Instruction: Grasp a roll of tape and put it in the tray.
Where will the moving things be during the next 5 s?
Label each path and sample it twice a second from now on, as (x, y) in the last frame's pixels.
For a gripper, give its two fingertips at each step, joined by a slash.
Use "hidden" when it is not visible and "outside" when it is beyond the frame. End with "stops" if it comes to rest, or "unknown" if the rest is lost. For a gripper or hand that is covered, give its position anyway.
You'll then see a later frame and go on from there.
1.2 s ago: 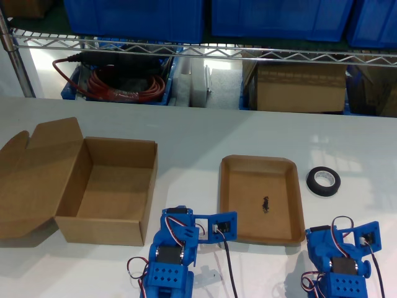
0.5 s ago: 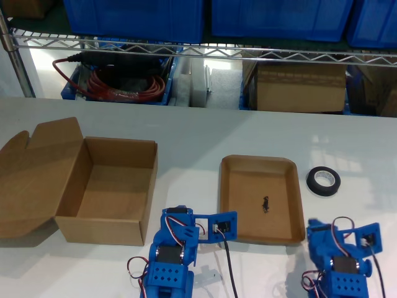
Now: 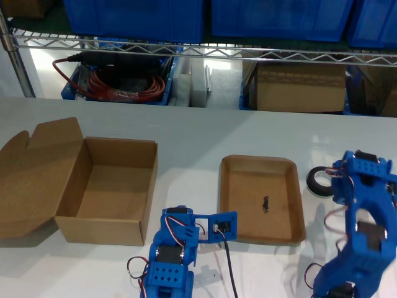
black tape roll: (323, 181) (326, 181) (328, 181) (300, 180) (265, 179) (257, 194) (252, 205) stops
right gripper: (339, 199)/(341, 170) (336, 197)/(338, 169) (332, 196)/(334, 168) (306, 195)/(304, 167) (274, 194)/(268, 166) (267, 207)/(260, 179) (298, 189)/(290, 163) (317, 235)/(314, 225) (320, 247)/(319, 242) stops

